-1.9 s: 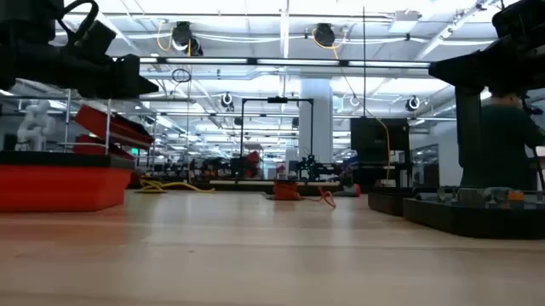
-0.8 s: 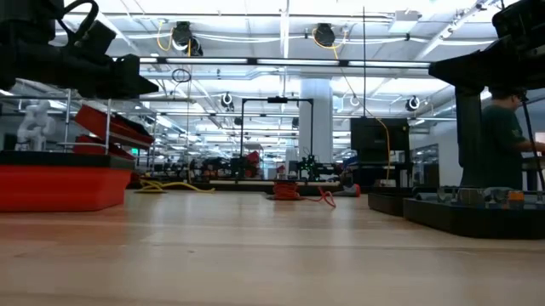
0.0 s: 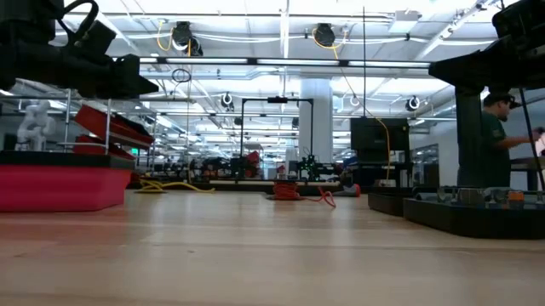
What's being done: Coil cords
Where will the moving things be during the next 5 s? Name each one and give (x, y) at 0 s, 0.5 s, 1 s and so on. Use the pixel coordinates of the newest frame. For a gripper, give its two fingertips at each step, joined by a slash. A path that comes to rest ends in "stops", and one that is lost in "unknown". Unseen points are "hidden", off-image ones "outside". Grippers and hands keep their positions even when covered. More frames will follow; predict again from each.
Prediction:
robot's left gripper: (153, 90)/(161, 90) (153, 90)/(161, 90) (153, 90)/(161, 90) (153, 90)/(161, 90) (153, 89)/(160, 91) (153, 89)/(160, 91) (165, 80)/(170, 73) (168, 73)/(171, 64) (163, 110)/(169, 110) (162, 132)/(167, 137) (218, 144)/(221, 144)
robot's right gripper: (435, 67)/(429, 70) (435, 67)/(429, 70) (435, 67)/(429, 70) (434, 68)/(429, 70) (435, 64)/(429, 66) outside/(440, 9) outside outside (297, 59)/(297, 61) (273, 90)/(274, 92) (291, 150)/(291, 147)

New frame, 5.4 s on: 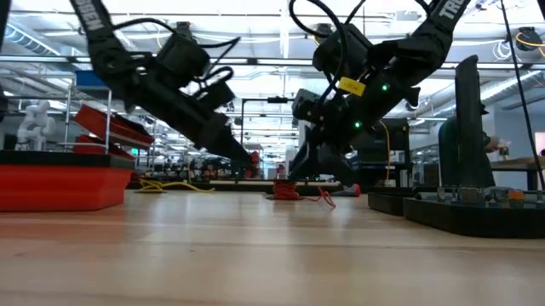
black spool: (285, 190) (284, 190) (289, 189) (292, 163) (296, 89) (298, 26) (298, 10) (295, 1) (295, 11) (309, 32) (307, 33)
red cord: (295, 192) (293, 192) (296, 191) (300, 170) (303, 99) (305, 38) (304, 24) (302, 16) (307, 34) (306, 50) (299, 46)
robot's left gripper: (249, 160)/(252, 161) (267, 173)/(270, 175) (278, 182)/(281, 184) (273, 165)/(274, 166) (264, 101)/(265, 98) (310, 49)/(311, 37) (317, 33)/(316, 18) (322, 33)/(323, 19) (325, 50)/(326, 50) (303, 74)/(303, 74) (285, 58)/(285, 58)
robot's right gripper: (292, 176)/(292, 170) (289, 185)/(288, 178) (291, 182)/(291, 179) (294, 167)/(294, 167) (299, 65)/(299, 65) (305, 7)/(305, 7) (306, 2)/(306, 2) outside outside (323, 23)/(323, 23) (326, 35)/(326, 34)

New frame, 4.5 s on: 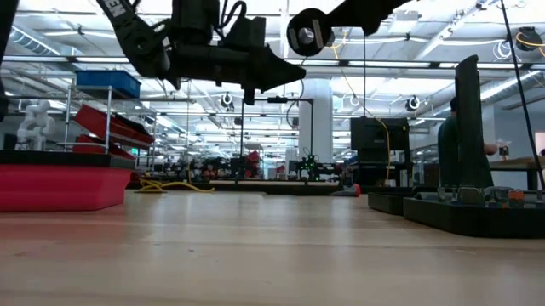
black spool: (309, 32) (307, 33) (303, 44) (298, 56) (307, 69) (310, 25) (312, 11) (310, 5) (307, 0) stops
red cord: (306, 50) (299, 46) (300, 55) (300, 64) (301, 71) (297, 44) (321, 47) (321, 48) (317, 49) (324, 56) (317, 56)
robot's left gripper: (303, 74)/(303, 74) (285, 58)/(285, 58) (291, 66)/(291, 66) (317, 59)/(317, 59) (300, 50)/(300, 50) (265, 97)/(265, 97) (294, 77)/(300, 73) (305, 36)/(316, 27) (321, 39)/(330, 33) (338, 22)/(338, 22) (330, 33)/(334, 31)
robot's right gripper: (323, 23)/(323, 23) (326, 35)/(326, 34) (312, 16)/(312, 16) (311, 48)/(311, 48) (325, 68)/(325, 68) (328, 19)/(328, 19) (331, 7)/(331, 7) outside outside outside outside

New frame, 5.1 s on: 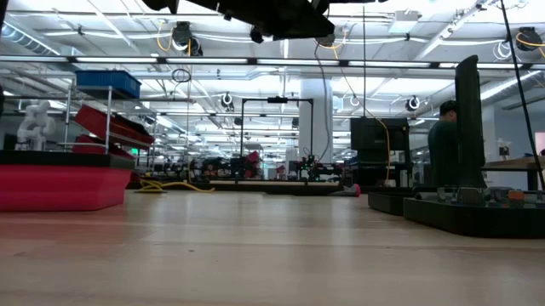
black spool: (308, 0) (308, 0) (307, 0) (310, 6) (314, 15) (313, 0) (314, 1) (318, 36) (321, 10) hidden hidden
red cord: (318, 56) (316, 54) (318, 56) (326, 56) (314, 51) (284, 43) (334, 56) (290, 48) (285, 67) (305, 88) (311, 92)
robot's left gripper: (327, 31)/(332, 29) (316, 25)/(324, 24) (316, 38)/(327, 35) (329, 30)/(329, 29) outside (289, 29)/(289, 29) (334, 2)/(334, 2) outside (269, 63)/(269, 63) (299, 57)/(304, 56) (312, 8)/(321, 2)
robot's right gripper: outside (326, 1)/(326, 1) outside outside (332, 22)/(332, 22) outside (331, 2)/(331, 2) (333, 33)/(333, 33) (335, 10)/(335, 10) outside outside

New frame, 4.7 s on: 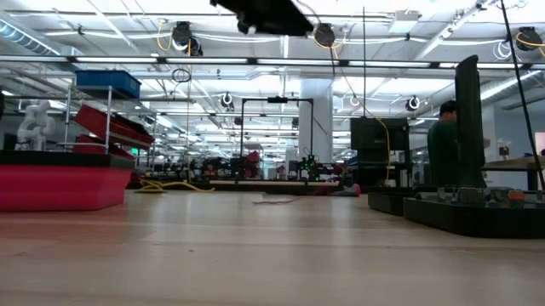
black spool: hidden hidden (338, 0) (339, 0) (339, 0) (330, 0) (316, 0) (310, 31) (313, 43) (317, 28) (320, 14)
red cord: (320, 98) (305, 89) (297, 87) (307, 102) (309, 104) (316, 110) (327, 116) (328, 116) (305, 108) (307, 109) (309, 110)
robot's left gripper: (306, 31)/(313, 28) (293, 13)/(302, 10) (267, 13)/(276, 13) outside (301, 27)/(310, 23) (311, 35)/(311, 35) (339, 55)/(339, 55) (341, 35)/(341, 35) (290, 37)/(290, 37) (294, 87)/(294, 87) (315, 67)/(322, 67)
robot's right gripper: outside outside outside outside outside outside outside (327, 33)/(327, 33) (329, 39)/(329, 39) outside outside

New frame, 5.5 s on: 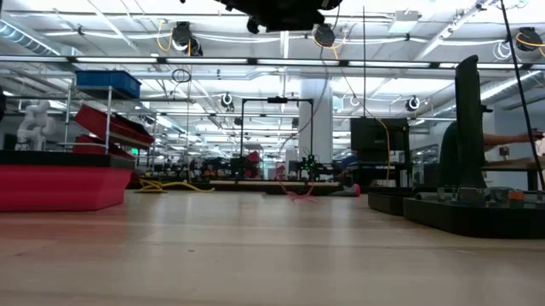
black spool: (324, 0) (317, 0) (311, 0) (312, 10) (323, 39) (323, 2) (324, 16) (325, 30) (327, 36) (329, 12) (344, 54)
red cord: (311, 111) (306, 118) (301, 124) (301, 126) (301, 122) (273, 128) (268, 129) (262, 129) (263, 130) (289, 134) (293, 133)
robot's left gripper: (314, 25)/(324, 20) (318, 35)/(330, 32) (320, 41)/(328, 39) (332, 26)/(332, 26) outside (292, 56)/(292, 56) (339, 67)/(339, 67) (300, 21)/(300, 21) (267, 58)/(267, 58) (318, 103)/(318, 103) (334, 38)/(334, 38)
robot's right gripper: outside outside outside (328, 10)/(328, 10) (338, 38)/(338, 38) (339, 1)/(339, 1) (328, 5)/(328, 5) (335, 42)/(335, 42) (343, 26)/(343, 26) outside (358, 57)/(358, 57)

